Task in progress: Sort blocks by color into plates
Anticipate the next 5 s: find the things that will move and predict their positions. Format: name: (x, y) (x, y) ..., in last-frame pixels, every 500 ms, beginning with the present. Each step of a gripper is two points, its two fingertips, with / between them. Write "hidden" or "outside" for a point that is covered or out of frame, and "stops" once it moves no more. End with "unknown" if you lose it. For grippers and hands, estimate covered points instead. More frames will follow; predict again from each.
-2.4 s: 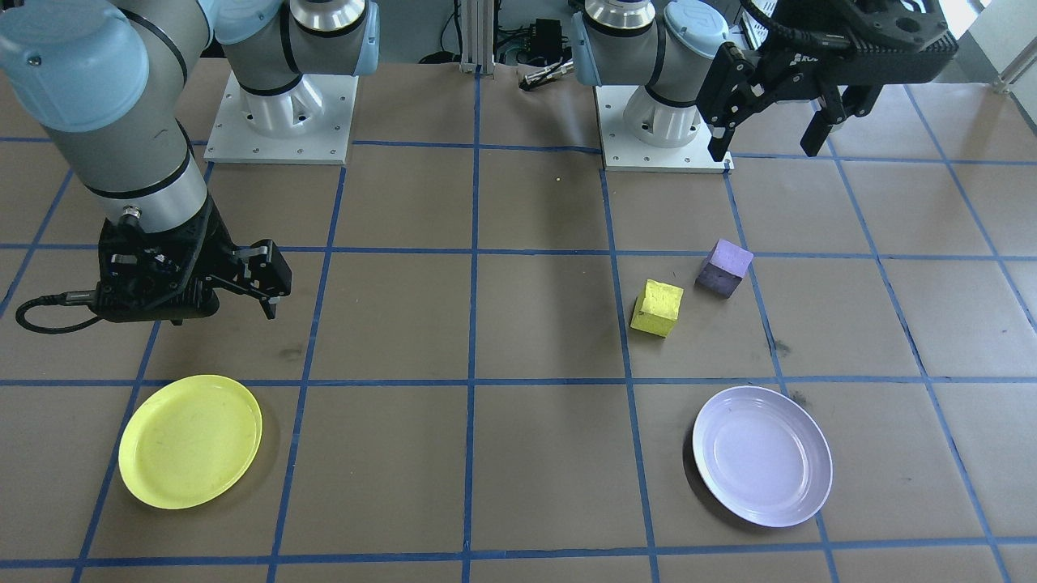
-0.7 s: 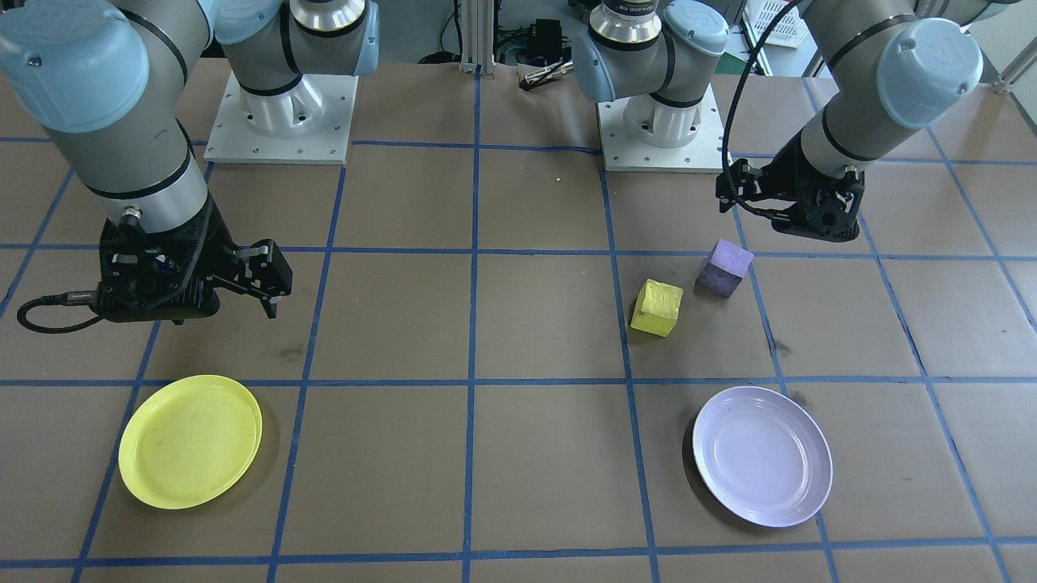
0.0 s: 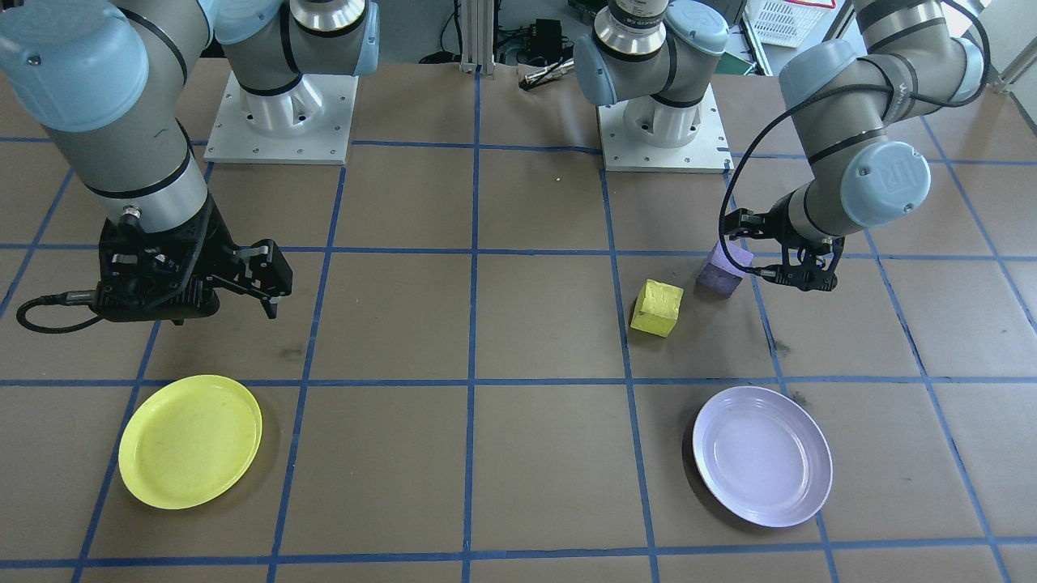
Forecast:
purple block: (726, 267) (726, 267) (726, 267) (726, 269) (726, 271) (726, 271) (726, 272) (745, 298) (781, 346) (793, 384) (786, 414)
robot's left gripper: (791, 243)/(735, 235) (794, 248)/(738, 239) (766, 253)/(715, 243) (763, 266)/(713, 255) (755, 265)/(706, 254) (724, 262)/(721, 261) (722, 261)/(722, 261) (751, 272)/(751, 272) (786, 321)/(786, 321) (792, 387)/(792, 387) (800, 410)/(767, 411)

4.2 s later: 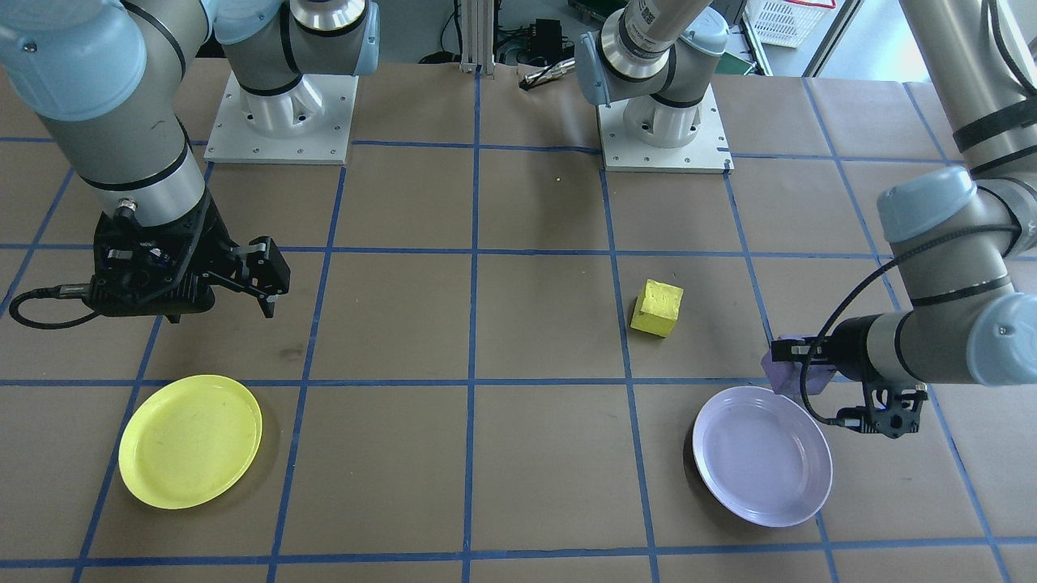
purple block: (797, 368) (790, 398) (783, 428) (780, 432) stops
yellow block: (656, 308) (656, 308) (656, 308) (656, 308) (656, 308) (656, 308) (656, 308) (656, 308) (654, 307) (593, 300) (533, 292)
robot's left gripper: (792, 353)/(792, 353) (786, 403)/(786, 403) (813, 413)/(756, 416) (818, 415)/(759, 418) (806, 384)/(739, 380) (720, 316)/(665, 296) (696, 301)/(648, 280) (689, 310)/(642, 291) (659, 306)/(658, 305) (651, 297)/(651, 297) (575, 277)/(575, 277)

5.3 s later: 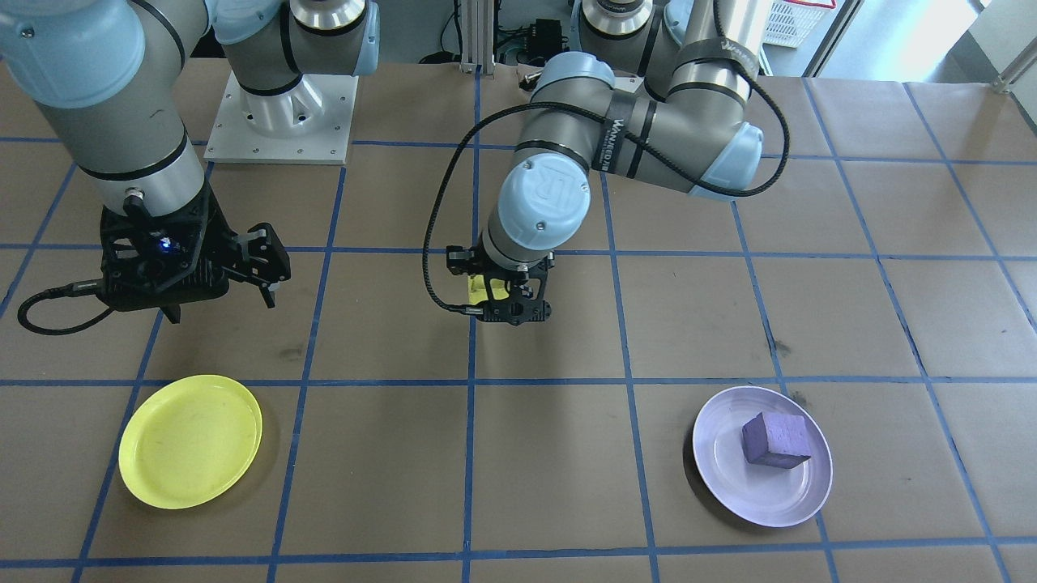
yellow block: (491, 287) (417, 292) (424, 297) (431, 303) (431, 306) stops
robot's left gripper: (489, 274)/(489, 274) (412, 285)/(412, 285) (415, 295)/(415, 295) (451, 299)/(416, 294) (456, 299)/(409, 293) (470, 302)/(421, 298) (574, 307)/(520, 308) (699, 269)/(624, 273) (748, 217)/(660, 223) (718, 194)/(626, 194) (716, 179)/(623, 178)
robot's right gripper: (269, 302)/(182, 316) (268, 302)/(181, 316) (267, 302)/(179, 316) (264, 303)/(177, 317) (257, 305)/(169, 318) (257, 305)/(169, 318) (263, 309)/(176, 320) (320, 300)/(245, 302) (409, 290)/(343, 293) (442, 317)/(381, 318) (458, 317)/(400, 319)

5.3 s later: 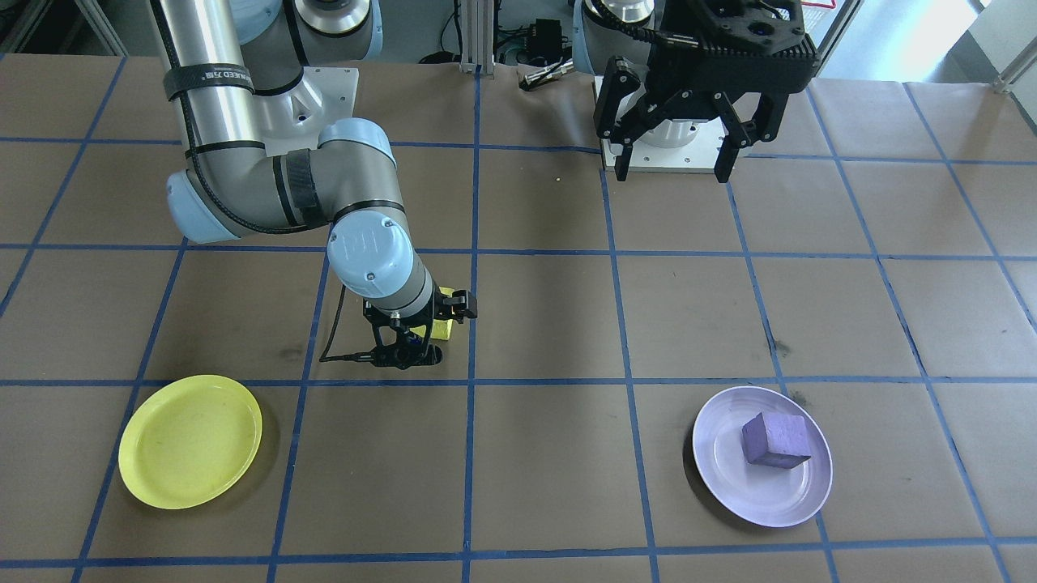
yellow block: (431, 314) (430, 316) (428, 319) (349, 349) (246, 389) (175, 422) (188, 439) (201, 455) stops
robot's right gripper: (458, 318)/(405, 320) (433, 316)/(432, 317) (430, 319)/(430, 319) (376, 362)/(376, 362) (242, 405)/(242, 405) (170, 419)/(170, 419) (210, 427)/(140, 429) (206, 435)/(133, 437) (188, 400)/(107, 399) (219, 319)/(134, 313) (288, 275)/(202, 272)

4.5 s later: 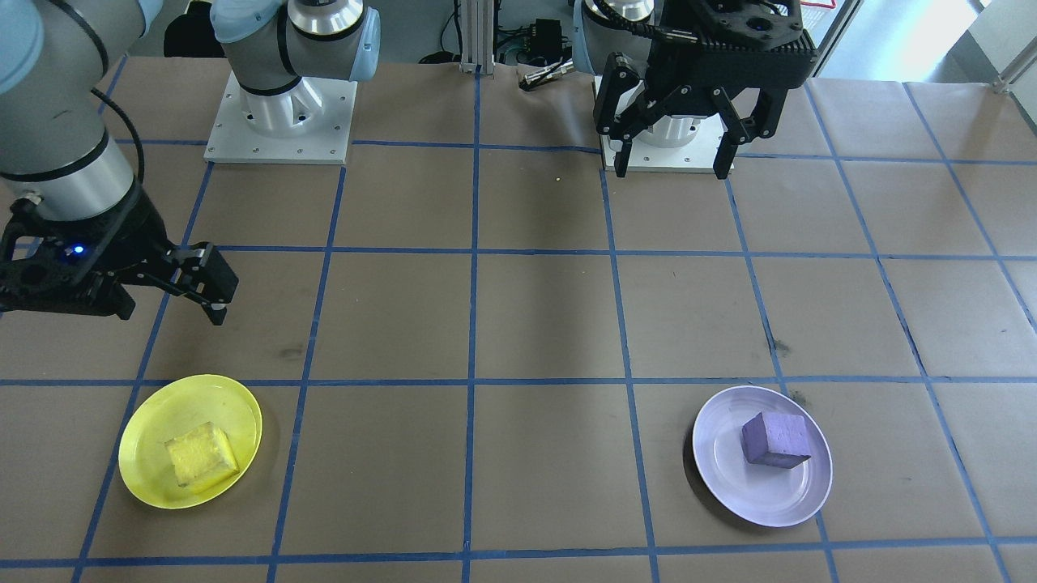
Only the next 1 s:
robot's right gripper: (215, 321)/(130, 315) (287, 277)/(200, 274) (294, 268)/(208, 265)

